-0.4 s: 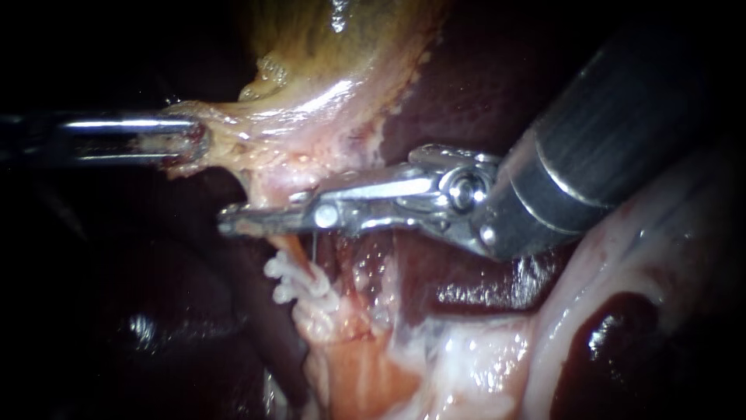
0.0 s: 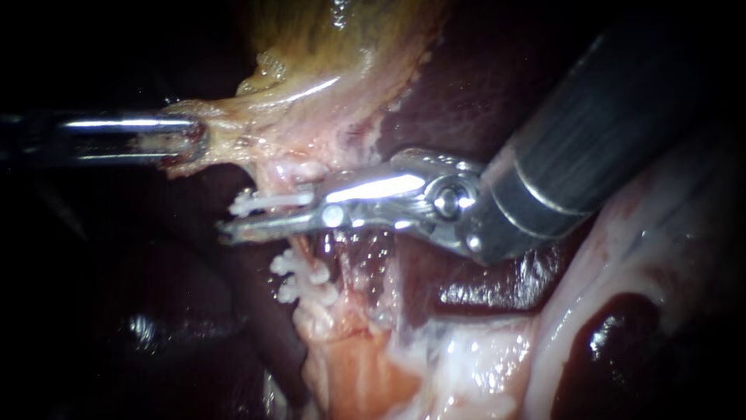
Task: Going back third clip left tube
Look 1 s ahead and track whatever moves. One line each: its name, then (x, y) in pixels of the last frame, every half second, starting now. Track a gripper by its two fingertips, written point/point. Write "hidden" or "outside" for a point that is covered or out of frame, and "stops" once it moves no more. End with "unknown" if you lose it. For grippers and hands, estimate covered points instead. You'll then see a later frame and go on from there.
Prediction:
right gripper: (237, 208)/(221, 234) (296, 184)/(288, 246) (424, 191)/(430, 267)

